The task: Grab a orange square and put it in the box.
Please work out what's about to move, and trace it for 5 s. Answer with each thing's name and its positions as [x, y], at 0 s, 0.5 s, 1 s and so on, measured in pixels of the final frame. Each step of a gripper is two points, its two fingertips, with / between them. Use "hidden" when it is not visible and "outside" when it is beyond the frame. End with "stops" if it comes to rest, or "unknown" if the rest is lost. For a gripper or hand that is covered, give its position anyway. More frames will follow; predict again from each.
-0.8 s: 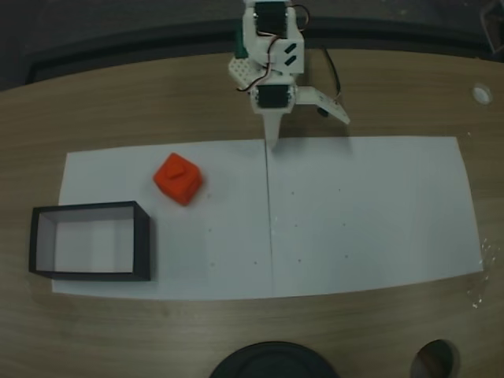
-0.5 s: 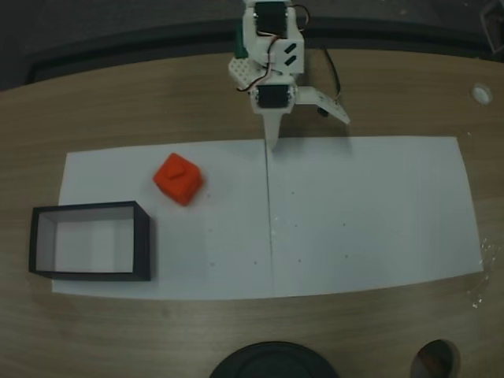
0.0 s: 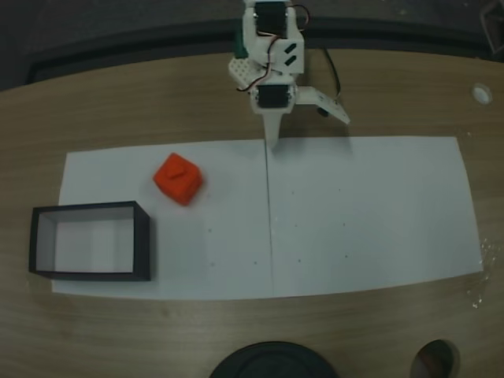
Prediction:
orange cube: [178, 180] [178, 180] [178, 180] [178, 180] [178, 180] [178, 180] [178, 180] [180, 176] [174, 168] [125, 175] [87, 215]
gripper: [274, 162]/[274, 162] [276, 165]/[276, 164] [177, 132]/[196, 134] [186, 171]/[210, 143] [166, 185]/[192, 156] [166, 189]/[192, 161] [172, 193]/[196, 167] [174, 197]/[194, 175] [169, 193]/[185, 174] [97, 183]/[122, 168] [65, 244]/[89, 231]

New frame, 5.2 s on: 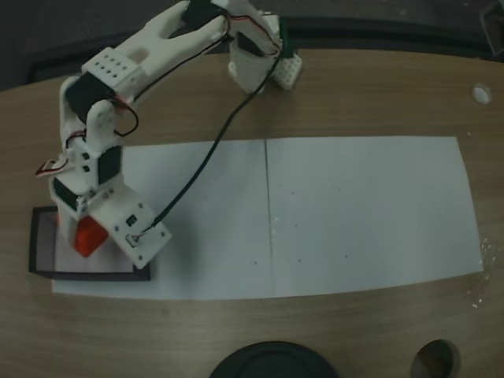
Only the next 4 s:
orange cube: [83, 230] [90, 243] [94, 251] stops
gripper: [60, 249]/[82, 237] [64, 253]/[90, 237] [50, 226]/[65, 218] [65, 139]/[74, 140] [318, 37]/[318, 37] [302, 24]/[302, 24] outside [276, 143]/[276, 143] [285, 161]/[285, 161]

